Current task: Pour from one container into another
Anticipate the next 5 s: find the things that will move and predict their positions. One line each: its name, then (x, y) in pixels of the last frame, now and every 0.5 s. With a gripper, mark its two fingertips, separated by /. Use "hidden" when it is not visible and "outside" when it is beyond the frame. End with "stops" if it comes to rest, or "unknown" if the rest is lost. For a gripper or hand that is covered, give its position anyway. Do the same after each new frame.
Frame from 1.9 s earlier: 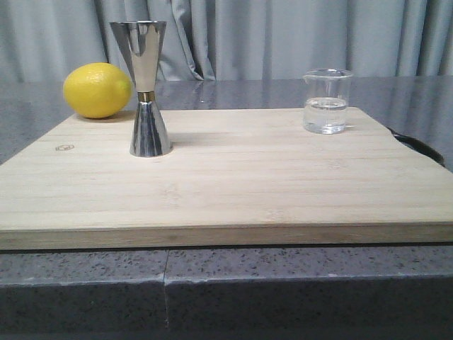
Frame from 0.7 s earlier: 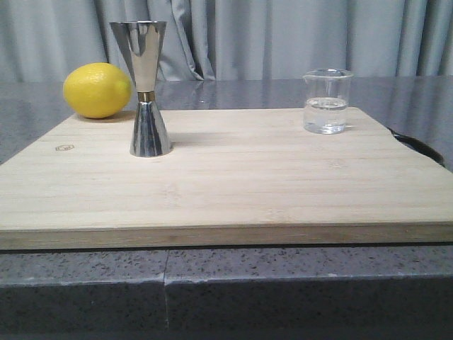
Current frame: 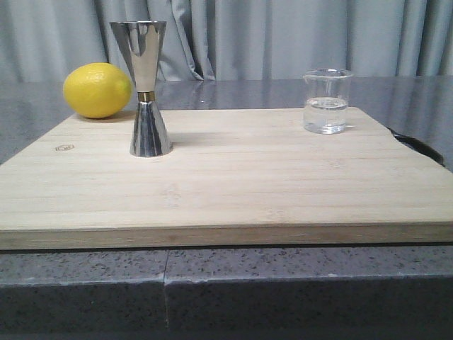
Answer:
robot's left gripper: outside outside outside outside outside outside (82, 106)/(98, 105) (123, 87)/(133, 87) (146, 110)/(154, 112) (174, 108)/(181, 112) (176, 108)/(179, 110)
robot's right gripper: outside outside outside outside outside outside outside (451, 54)/outside (450, 41)/outside stops

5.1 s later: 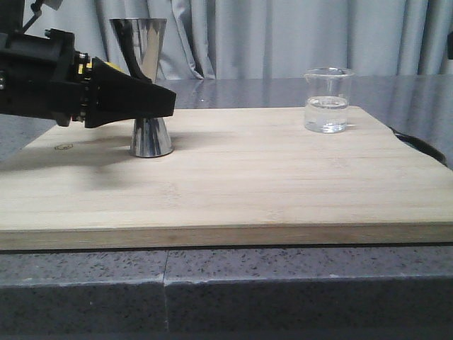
steel double-cone jigger: (144, 88) (143, 85) (141, 66) (140, 48) stops
small clear glass beaker: (327, 101) (327, 101) (327, 101) (327, 101) (327, 101) (327, 101) (327, 101) (327, 100) (326, 85) (324, 40) (314, 0)
robot's left gripper: (176, 107)/(179, 109) (176, 104)/(178, 105) (170, 55)/(172, 55) (170, 56)/(172, 56) stops
robot's right gripper: (450, 40)/outside (449, 31)/outside (355, 62)/(389, 57) (332, 86)/(371, 79) (315, 101)/(352, 94) (300, 107)/(336, 100) (294, 109)/(329, 102) (296, 106)/(326, 101) (295, 96)/(325, 90) (296, 44)/(328, 38) outside

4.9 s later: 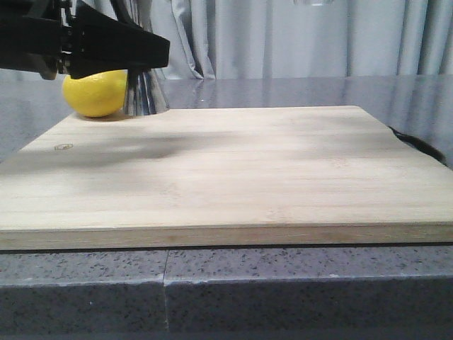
steel double-cone jigger: (139, 45) (150, 50) (160, 56) (170, 61) (178, 62) (179, 55) stops
robot's left gripper: (170, 56)/(172, 56) (188, 60)/(191, 60) (202, 71)/(204, 71) (202, 76)/(204, 76) (213, 78)/(215, 78) (214, 70)/(216, 69) (214, 64)/(217, 63) stops

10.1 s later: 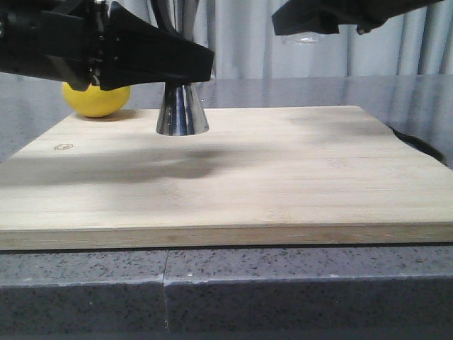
steel double-cone jigger: (179, 53) (179, 53) (179, 53) (179, 53) (179, 53) (175, 53) (168, 54) (161, 54) (168, 67) (160, 81) (156, 84)
small clear glass beaker: (302, 12) (316, 66) (318, 85) (317, 89) (317, 94) stops
robot's left gripper: (214, 67)/(217, 66) (214, 67)/(217, 66) (214, 67)/(217, 66) (214, 67)/(217, 66) (214, 67)/(217, 66) (214, 67)/(217, 66) (214, 68)/(216, 67) (197, 71)/(200, 72) (202, 84)/(204, 86) (188, 99)/(190, 102) (188, 99)/(190, 102)
robot's right gripper: (270, 25)/(293, 21) (290, 81)/(308, 75) (290, 94)/(308, 87) (287, 107)/(305, 100) (286, 107)/(304, 101) (280, 102)/(310, 94) (272, 49)/(304, 43) outside outside stops

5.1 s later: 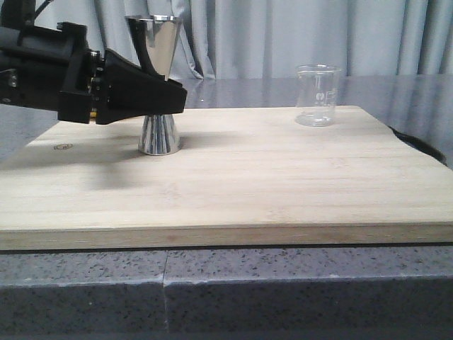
robot's left gripper: (188, 99)/(190, 102) (188, 98)/(190, 102) (187, 93)/(192, 103) (164, 107)/(169, 115) (139, 97)/(137, 109) outside outside outside stops

